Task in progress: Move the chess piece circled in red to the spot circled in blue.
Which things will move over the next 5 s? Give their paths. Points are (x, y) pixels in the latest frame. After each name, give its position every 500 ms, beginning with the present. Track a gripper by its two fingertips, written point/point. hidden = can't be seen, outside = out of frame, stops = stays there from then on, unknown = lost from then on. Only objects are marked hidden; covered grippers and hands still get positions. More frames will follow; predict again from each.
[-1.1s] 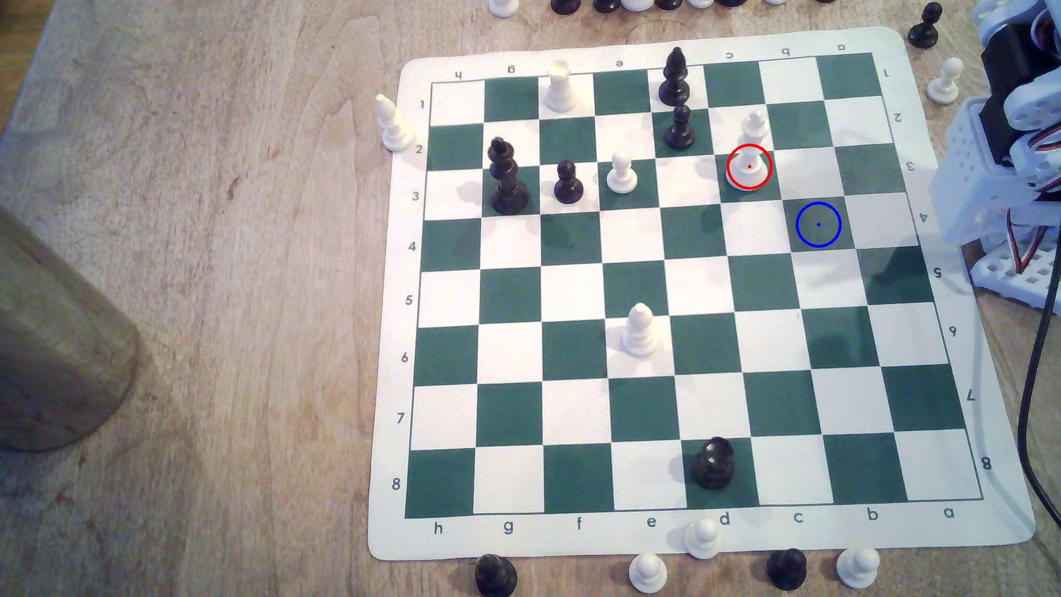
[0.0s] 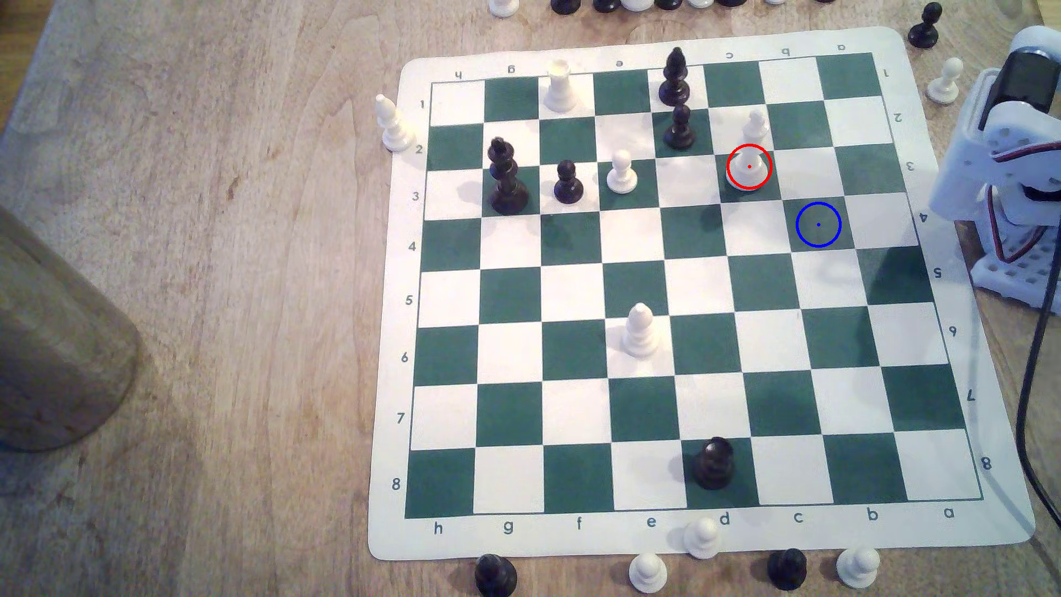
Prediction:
white chess king: (751, 151) (751, 151) (751, 151) (751, 151) (751, 151) (751, 151) (751, 149) (751, 148) (769, 164) (814, 205) (822, 207)
gripper: outside (846, 43)/(846, 42) (790, 100)/(794, 91) (760, 116)/(771, 96) (758, 136)/(769, 116) (744, 144)/(755, 125) (743, 153)/(751, 138) (743, 153)/(749, 144) (762, 153)/(766, 143) (811, 206)/(812, 195) (817, 208)/(818, 197)

